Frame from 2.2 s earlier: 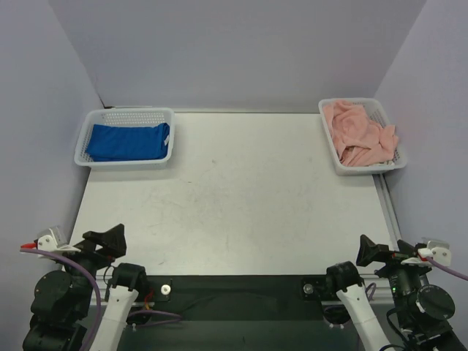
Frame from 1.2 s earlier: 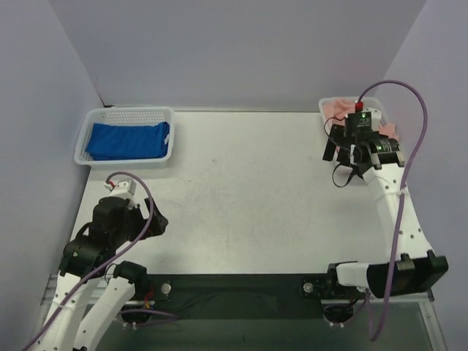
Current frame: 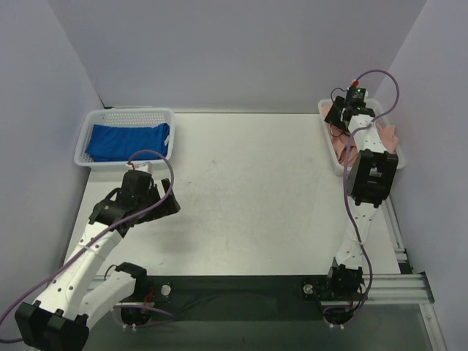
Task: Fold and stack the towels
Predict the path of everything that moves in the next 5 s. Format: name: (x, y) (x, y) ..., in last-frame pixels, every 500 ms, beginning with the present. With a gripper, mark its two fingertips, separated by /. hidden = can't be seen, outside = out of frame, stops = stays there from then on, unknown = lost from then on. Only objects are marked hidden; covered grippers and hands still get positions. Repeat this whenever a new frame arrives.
pink towel: (358, 136) (358, 133) (346, 123) (294, 118) (266, 167) (262, 183) (261, 185) (255, 190) (246, 197) (230, 221) (222, 231)
robot's left gripper: (155, 214)/(179, 206) (156, 214)/(180, 205) (153, 207)/(176, 200) (147, 213)/(170, 208) (138, 227)/(162, 222) (120, 224)/(146, 216) (148, 222)/(172, 213) (175, 189)/(198, 185) (207, 187)/(222, 188) (198, 233)/(203, 233) (186, 233)/(207, 227)
robot's right gripper: (328, 120)/(337, 124) (336, 115)/(336, 115) (333, 30)/(333, 30) (251, 17)/(252, 17) (189, 145)/(189, 145) (181, 235)/(188, 226) (216, 202)/(235, 192) (272, 183)/(286, 184) (274, 188)/(284, 190) (253, 195)/(263, 193) (243, 197)/(258, 190)

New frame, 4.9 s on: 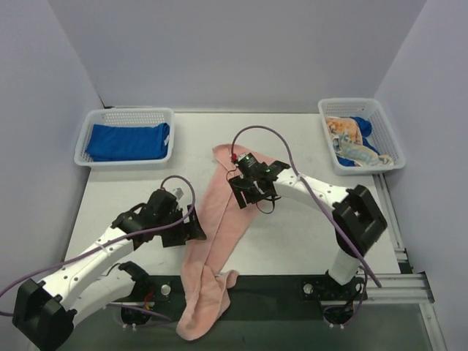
robot's left gripper: (185, 242)/(206, 236) (193, 170)/(213, 163) (208, 157)/(222, 156) (210, 151)/(221, 151) (217, 147)/(219, 147) (217, 145)/(218, 145) (216, 147)/(218, 147) stops
robot's right gripper: (241, 204)/(254, 197) (283, 176)/(301, 180) (282, 178)/(298, 185) (284, 179)/(298, 187) (286, 171)/(298, 179) (286, 166)/(295, 172) (285, 168)/(294, 171) (283, 168)/(293, 171) (282, 163)/(291, 166) (281, 165)/(291, 168) (283, 165)/(283, 165)

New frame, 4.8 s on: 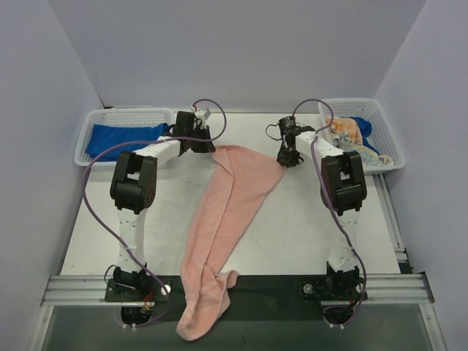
pink towel: (223, 228) (227, 219) (245, 153) (253, 101) (252, 120) (254, 137) (257, 132) (246, 128) (159, 185) (183, 208) (199, 216)
robot's left gripper: (214, 149)/(215, 149) (211, 144)/(212, 144) (201, 77)/(202, 77) (174, 37)/(176, 38) (151, 47)/(153, 50) (143, 39)/(145, 42) (157, 26)/(159, 28) (125, 68)/(128, 71) (74, 51)/(77, 55) (221, 105)/(222, 106) (241, 156)/(242, 157)
robot's right gripper: (282, 165)/(285, 165) (285, 163)/(286, 163) (307, 84)/(308, 84) (336, 43)/(338, 42) (370, 50)/(372, 49) (380, 35)/(382, 34) (365, 23)/(367, 22) (403, 62)/(405, 61) outside (287, 147)/(305, 146) (283, 198)/(299, 201)

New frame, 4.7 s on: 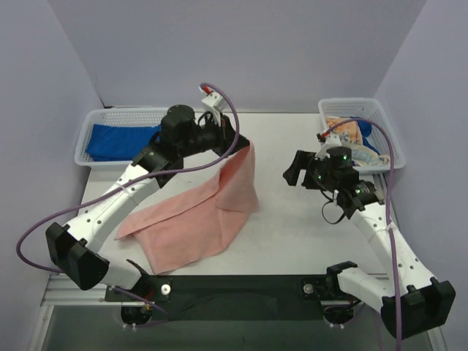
pink towel: (194, 216) (202, 216) (204, 217) (203, 217) (203, 217) (203, 217) (203, 217) (203, 217) (203, 217) (204, 214) (230, 166)
robot's left gripper: (247, 139)/(248, 140) (232, 166)/(233, 166) (221, 169)/(222, 169) (217, 170)/(219, 170) (217, 170)/(219, 170) (217, 169)/(218, 169) (217, 169)/(218, 169) (216, 169)/(218, 169) (216, 168)/(217, 169) (211, 159)/(213, 159) (201, 93)/(203, 93)
robot's right gripper: (284, 172)/(303, 173) (281, 203)/(296, 206) (266, 201)/(279, 206) (264, 195)/(274, 199) (267, 203)/(272, 205) (269, 203)/(272, 204) (266, 200)/(271, 202) (267, 199)/(269, 200) (265, 199)/(268, 201) (268, 197)/(268, 197) (302, 121)/(302, 121)

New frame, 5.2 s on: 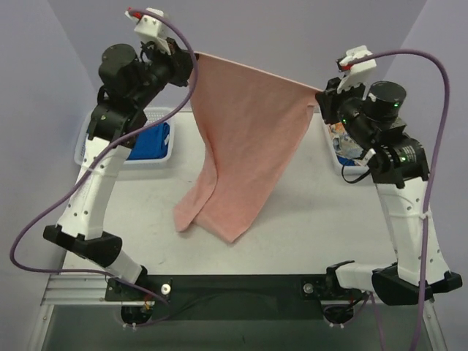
pink towel: (244, 143) (253, 113) (261, 149) (258, 145) (257, 149) (258, 161) (261, 150) (258, 168) (257, 160) (258, 169) (260, 178)
robot's left gripper: (192, 53)/(194, 54) (169, 42)/(172, 44) (148, 67)/(150, 71) (144, 43)/(146, 46) (136, 49)/(139, 52) (118, 86)/(120, 90) (147, 25)/(149, 28) (200, 65)/(202, 65) (200, 86)/(202, 86) (205, 131)/(207, 131) (211, 137)/(212, 137)
robot's right gripper: (319, 89)/(319, 89) (353, 62)/(354, 62) (390, 75)/(391, 74) (381, 47)/(381, 47) (391, 57)/(391, 57) (407, 95)/(407, 94) (384, 25)/(385, 24) (307, 61)/(307, 61) (292, 82)/(292, 82) (293, 126)/(293, 126) (306, 126)/(307, 126)

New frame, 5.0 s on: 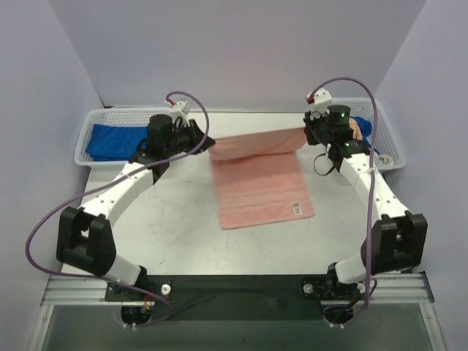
pink towel: (260, 178) (259, 178) (253, 173) (250, 173) (249, 184) (248, 177) (248, 172) (247, 173) (246, 175) (246, 177) (245, 180)
robot's left gripper: (212, 141)/(214, 141) (223, 200)/(224, 200) (209, 184)/(211, 184) (205, 174)/(206, 175) (205, 199)/(206, 199) (205, 205)/(207, 205) (204, 179)/(205, 179) (202, 151)/(204, 151) (200, 175)/(201, 175) (200, 199)/(202, 199) (197, 202)/(200, 202)
robot's right gripper: (307, 129)/(307, 129) (304, 185)/(304, 185) (288, 193)/(289, 193) (293, 181)/(293, 180) (293, 202)/(293, 202) (290, 208)/(290, 208) (286, 185)/(287, 185) (293, 162)/(294, 162) (291, 182)/(292, 182) (286, 207)/(286, 207) (287, 212)/(289, 212)

